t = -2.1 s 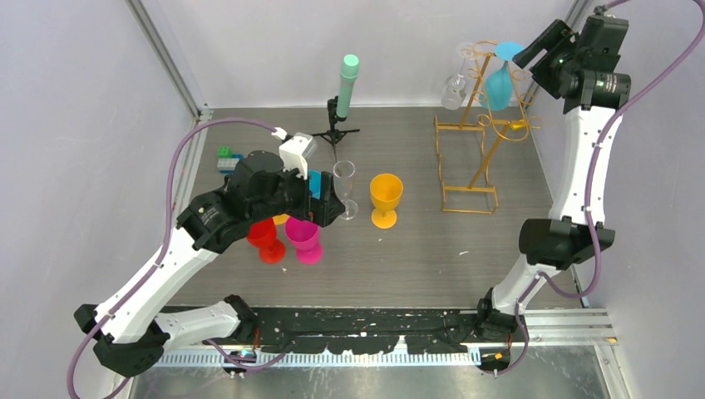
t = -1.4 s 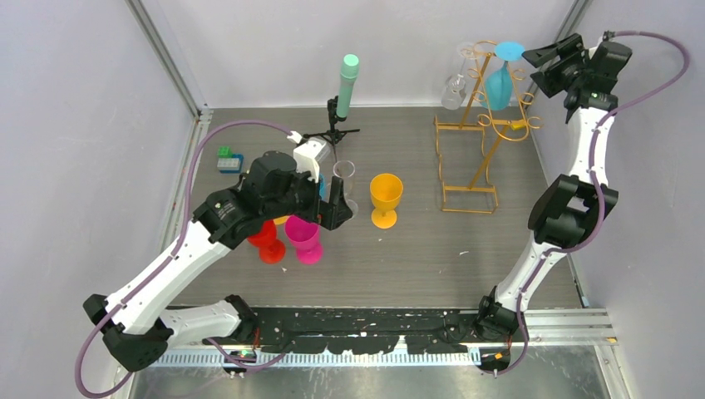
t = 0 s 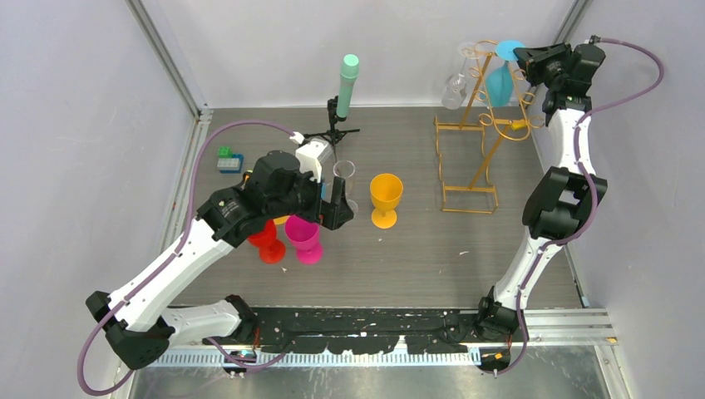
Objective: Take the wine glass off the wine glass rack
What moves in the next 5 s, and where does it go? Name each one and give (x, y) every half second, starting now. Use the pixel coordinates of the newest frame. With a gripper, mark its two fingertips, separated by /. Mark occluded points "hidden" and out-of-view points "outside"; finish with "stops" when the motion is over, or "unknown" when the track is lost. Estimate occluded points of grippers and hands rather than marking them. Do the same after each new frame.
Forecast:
blue wine glass: (501, 78) (503, 77) (508, 76) (514, 76) (521, 75) (538, 69) (550, 76) (526, 76) (457, 105) (400, 126) (390, 125)
robot's left gripper: (322, 201)/(352, 214) (321, 201)/(352, 214) (321, 201)/(352, 214) (321, 201)/(352, 214) (321, 201)/(351, 214) (318, 200)/(349, 213) (315, 199)/(345, 212) (329, 185)/(356, 196) (364, 166)/(388, 173) (344, 145)/(366, 146) (349, 137)/(361, 137)
robot's right gripper: (517, 53)/(517, 55) (520, 52)/(521, 58) (522, 52)/(522, 52) (525, 52)/(526, 55) (528, 50)/(528, 50) (545, 37)/(545, 37) (563, 44)/(563, 44) (545, 61)/(545, 61) (499, 90)/(499, 90) (438, 103)/(438, 103) (430, 106)/(430, 106)

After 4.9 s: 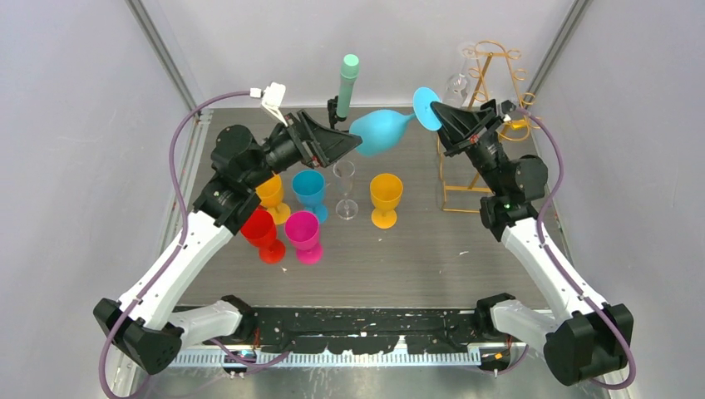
blue wine glass: (391, 126) (387, 122) (394, 122) (394, 122) (387, 124) (381, 128) (359, 153) (342, 206) (343, 229) (343, 236) (343, 237)
robot's left gripper: (345, 137)/(360, 137) (351, 137)/(358, 136) (347, 137)/(354, 134) (362, 135)/(357, 133) (360, 134)/(355, 133) (357, 134)/(357, 134) (346, 153)/(347, 153) (332, 214)/(332, 214) (350, 244)/(351, 244) stops
robot's right gripper: (432, 105)/(432, 105) (430, 103)/(430, 103) (442, 105)/(442, 105) (447, 103)/(447, 103) (440, 104)/(440, 104) (432, 106)/(432, 106) (429, 115)/(410, 132) (450, 135)/(450, 151) (443, 146)/(448, 163) (450, 149)/(455, 166) (452, 152)/(457, 168)

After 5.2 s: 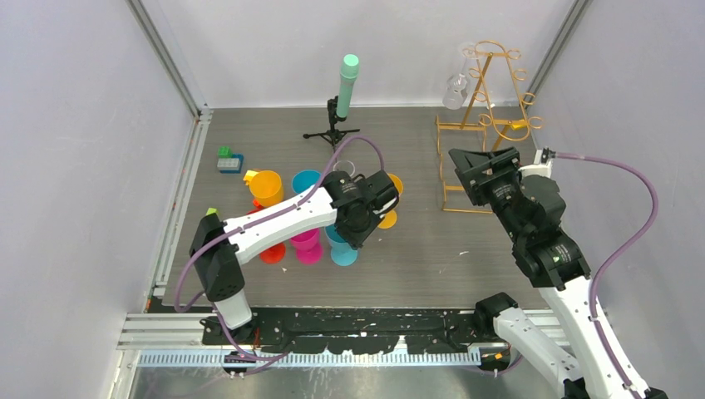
robot's left gripper: (350, 242)/(355, 246) (341, 218)/(364, 237) (315, 195)/(347, 219) (314, 198)/(346, 221) (312, 198)/(344, 220) (304, 213)/(337, 232) stops
robot's right gripper: (452, 152)/(458, 168) (453, 128)/(461, 142) (459, 69)/(487, 74) (450, 64)/(470, 56) (446, 60)/(462, 50) (458, 52)/(460, 50) (459, 48)/(460, 48) (459, 49)/(459, 48) (457, 45)/(457, 45) stops

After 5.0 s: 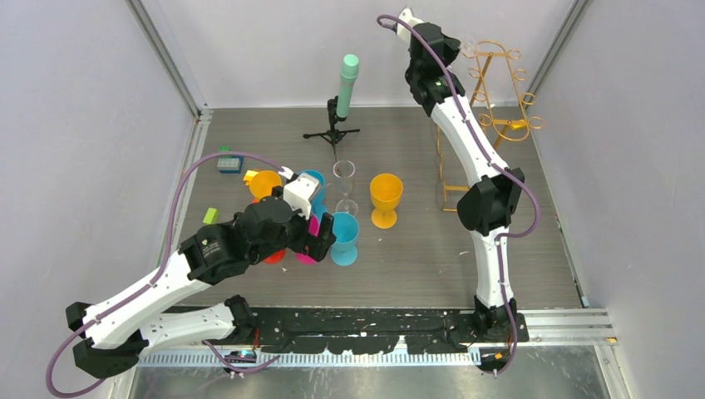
clear wine glass: (452, 77) (437, 83) (432, 84) (431, 95) (425, 106) (420, 113) (417, 117) (415, 119) (414, 120) (414, 123) (410, 131)
robot's left gripper: (303, 218)/(335, 236) (301, 216)/(333, 234) (301, 215)/(333, 232) (313, 206)/(346, 222) (361, 146)/(393, 175) (347, 146)/(372, 145) (384, 151)/(388, 133) (393, 139)/(388, 124) (396, 134)/(391, 126) (388, 121)/(387, 120) (389, 127)/(388, 127)
robot's right gripper: (456, 41)/(456, 41) (436, 50)/(436, 50) (431, 48)/(431, 48) (434, 63)/(434, 63) (434, 82)/(434, 82) (434, 88)/(434, 88) (440, 86)/(440, 86) (438, 87)/(438, 87) (444, 86)/(444, 86) (467, 93)/(467, 93) (465, 111)/(473, 110)

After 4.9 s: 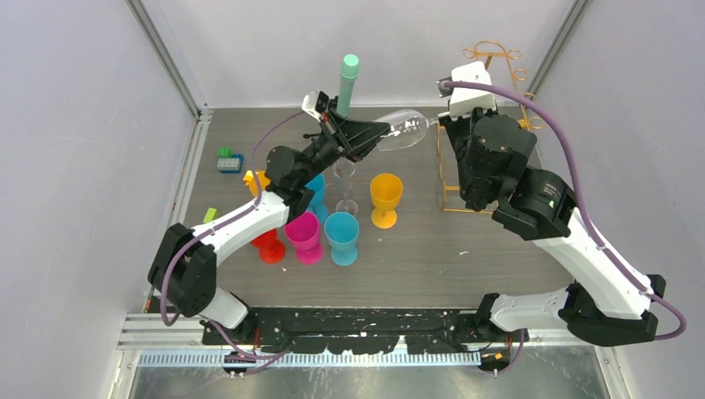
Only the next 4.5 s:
clear wine glass: (413, 128) (401, 138) (397, 173) (386, 217) (383, 232) stops
robot's left gripper: (390, 125)/(389, 125) (382, 137)/(382, 136) (374, 163)/(374, 163) (389, 224)/(390, 225) (391, 240)/(392, 241) (394, 241)/(395, 243) (386, 227)/(407, 245) (348, 178)/(384, 200) (206, 188)/(249, 194) (160, 201)/(201, 201)
robot's right gripper: (472, 105)/(472, 105) (437, 127)/(465, 123) (460, 130)/(488, 130) (482, 142)/(508, 143) (506, 164)/(530, 167) (509, 171)/(532, 175) (509, 173)/(532, 177) (509, 174)/(534, 178) (523, 173)/(558, 180) (571, 178)/(600, 187)

